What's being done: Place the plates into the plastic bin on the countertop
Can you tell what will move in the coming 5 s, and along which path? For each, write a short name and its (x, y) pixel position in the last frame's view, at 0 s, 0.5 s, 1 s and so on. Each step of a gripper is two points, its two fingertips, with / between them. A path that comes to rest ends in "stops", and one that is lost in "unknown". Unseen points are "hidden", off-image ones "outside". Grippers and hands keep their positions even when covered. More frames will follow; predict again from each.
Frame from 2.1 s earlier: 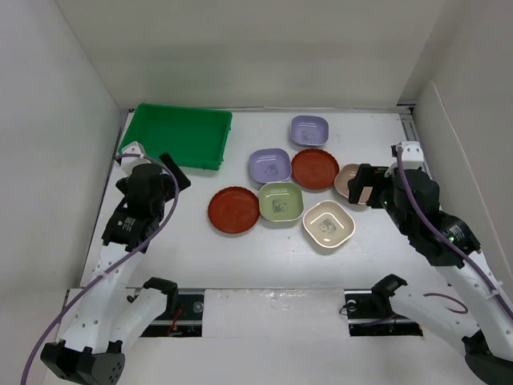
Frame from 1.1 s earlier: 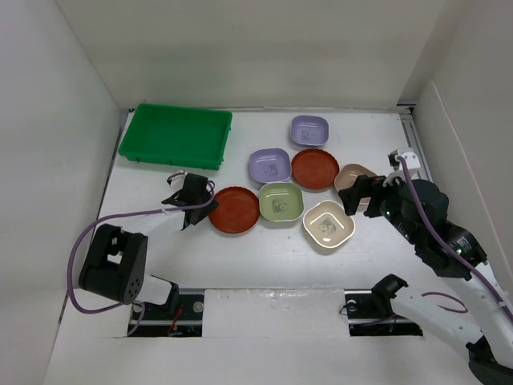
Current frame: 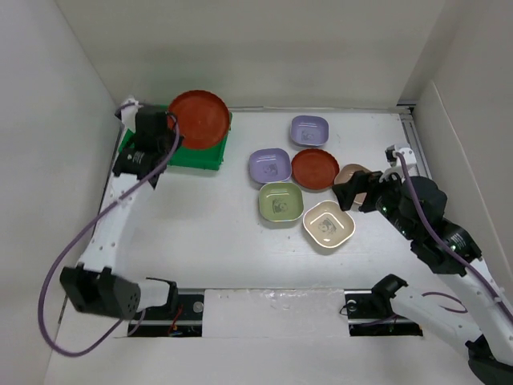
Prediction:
round red plate: (198, 120) (197, 136) stops
round red plate: (315, 169) (315, 169) (315, 169) (315, 169) (315, 169) (315, 169) (316, 168) (315, 168) (315, 167) (315, 157) (292, 149)
robot's left gripper: (174, 138)/(175, 137) (176, 145)/(177, 144) (165, 137)/(184, 119) (216, 129)/(243, 116) (200, 161)/(228, 148) (198, 165)/(226, 153) (197, 164)/(226, 152) (197, 164)/(226, 152) (197, 165)/(226, 153) (203, 164)/(232, 154) (229, 160)/(256, 153)
robot's right gripper: (334, 184)/(362, 179) (327, 188)/(354, 181) (322, 191)/(349, 185) (320, 178)/(347, 177) (332, 153)/(354, 151) (327, 160)/(343, 157) (335, 165)/(339, 164) (336, 164)/(336, 164) (335, 165)/(335, 165) (350, 148)/(350, 148) (321, 138)/(321, 138)

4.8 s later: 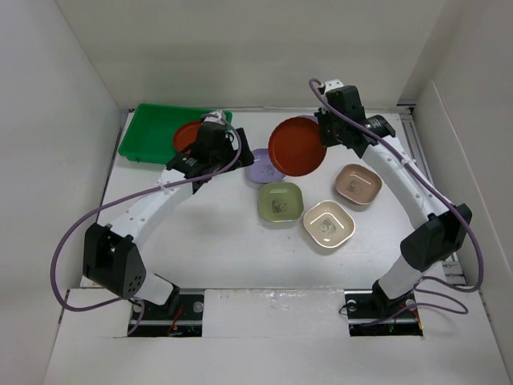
round red plate: (297, 147) (280, 155) (269, 142) (252, 120) (205, 124) (196, 138) stops
square green plate: (281, 202) (281, 202) (281, 202) (281, 202) (281, 202) (281, 202) (281, 202) (281, 202) (277, 202) (238, 159) (201, 120)
robot's left gripper: (225, 163)/(252, 156) (236, 154)/(262, 149) (250, 155)/(251, 155) (230, 131)/(231, 131) (175, 130)/(176, 130) (169, 150)/(188, 133) (213, 142)/(240, 129) (252, 193)/(277, 191) (255, 206)/(258, 206) (234, 196)/(235, 196) (177, 120)/(178, 120)
robot's right gripper: (326, 136)/(326, 136) (307, 142)/(307, 142) (298, 143)/(302, 141) (305, 139)/(322, 134) (303, 156)/(320, 150) (300, 157)/(318, 151) (302, 167)/(323, 162) (325, 157)/(349, 154) (326, 160)/(350, 156) (324, 161)/(349, 157) (310, 164)/(333, 158)

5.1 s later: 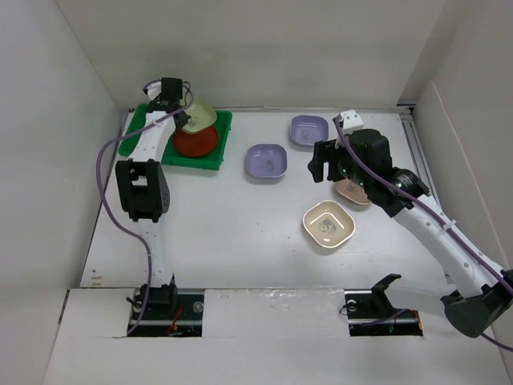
square green plate: (195, 115) (194, 137) stops
square purple plate: (266, 161) (266, 161) (266, 161) (266, 161) (270, 163) (236, 137) (194, 112) (196, 132) stops
square cream plate: (329, 225) (329, 225) (329, 225) (329, 225) (329, 225) (329, 225) (329, 225) (329, 225) (328, 224) (321, 220) (313, 215)
robot's left gripper: (179, 126)/(180, 126) (171, 142)/(192, 126) (239, 144)/(265, 135) (236, 168)/(259, 161) (251, 170)/(252, 170) (221, 119)/(222, 119) (186, 134)/(186, 133) (186, 150)/(192, 134) (242, 150)/(266, 132) (283, 209)/(309, 211) (289, 215)/(295, 215)
robot's right gripper: (310, 164)/(332, 158) (308, 165)/(331, 159) (311, 169)/(333, 162) (314, 168)/(337, 161) (314, 168)/(336, 161) (313, 168)/(335, 161) (310, 169)/(331, 162) (311, 170)/(333, 162) (326, 166)/(350, 160) (349, 162)/(375, 156) (345, 164)/(370, 158)

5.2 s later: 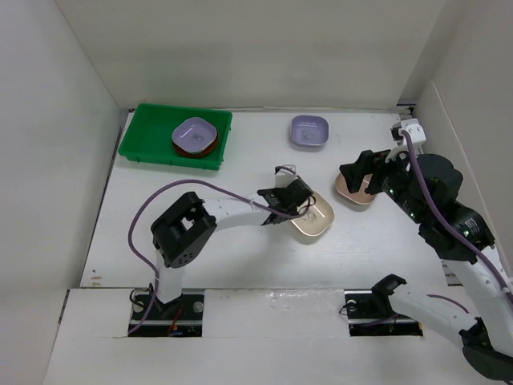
square cream plate: (309, 213) (227, 125) (197, 117) (192, 123) (195, 129) (194, 134) stops
square brown plate: (358, 184) (358, 184) (358, 184) (358, 184) (358, 184) (358, 184) (358, 184) (358, 184) (358, 184) (341, 183) (315, 182)
robot's left gripper: (287, 209)/(288, 209) (206, 134)/(206, 133) (174, 132)/(174, 131) (182, 149)/(183, 148) (189, 151)/(189, 148) (195, 135)/(200, 106) (271, 109)/(292, 94) (268, 152)/(294, 143) (277, 175)/(305, 171) (267, 177)/(297, 175) (267, 176)/(295, 177)
robot's right gripper: (342, 164)/(368, 158) (326, 164)/(350, 157) (313, 170)/(334, 161) (311, 172)/(332, 163) (313, 172)/(335, 163) (314, 172)/(336, 163) (335, 167)/(359, 165) (352, 171)/(374, 177) (365, 188)/(382, 197) (366, 188)/(366, 188) (332, 181)/(332, 181)

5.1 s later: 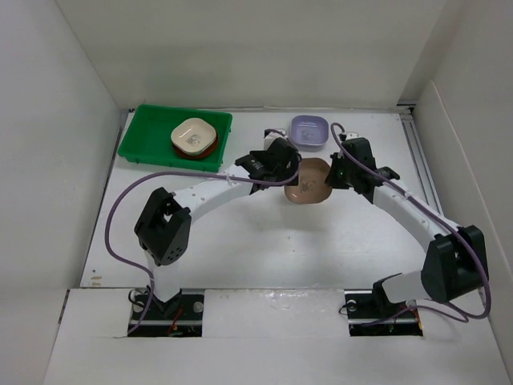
square brown plate: (309, 181) (258, 152) (203, 120) (195, 130) (194, 134) (193, 135) (193, 135) (193, 135) (193, 135) hidden hidden
square purple plate: (309, 131) (309, 131) (309, 131) (309, 131) (309, 131) (309, 135) (309, 150) (290, 172) (282, 176) (231, 133) (207, 134)
robot's left gripper: (266, 178)/(292, 178) (275, 171)/(276, 171) (181, 124)/(182, 124) (183, 145)/(190, 136) (175, 114)/(195, 92) (198, 176)/(222, 161) (204, 168)/(229, 155) (240, 184)/(267, 178) (262, 176)/(263, 175) (205, 134)/(206, 134) (173, 138)/(178, 133)
robot's right gripper: (328, 180)/(328, 180) (316, 176)/(336, 176) (313, 179)/(333, 179) (312, 179)/(332, 179) (312, 166)/(332, 166) (320, 140)/(338, 143) (327, 142)/(327, 142) (310, 174)/(310, 174) (303, 180)/(303, 180) (304, 182)/(322, 182) (299, 193)/(316, 191)

